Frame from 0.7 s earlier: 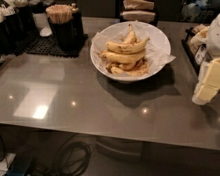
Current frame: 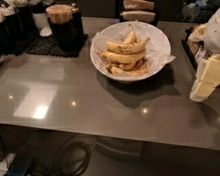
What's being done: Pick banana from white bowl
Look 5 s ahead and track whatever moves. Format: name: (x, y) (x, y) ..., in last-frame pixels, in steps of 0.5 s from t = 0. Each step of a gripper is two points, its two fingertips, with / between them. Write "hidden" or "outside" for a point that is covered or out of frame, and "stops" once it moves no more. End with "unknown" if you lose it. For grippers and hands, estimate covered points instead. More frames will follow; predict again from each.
robot gripper: (196, 99)/(190, 39) (173, 78)/(163, 26) (156, 65)/(146, 18) (146, 60)/(137, 16) (139, 64)/(130, 25) (132, 67)/(123, 33) (129, 63)/(122, 36) (125, 59)/(121, 39) (124, 56)/(121, 41) (126, 53)/(122, 41) (131, 50)/(126, 37)

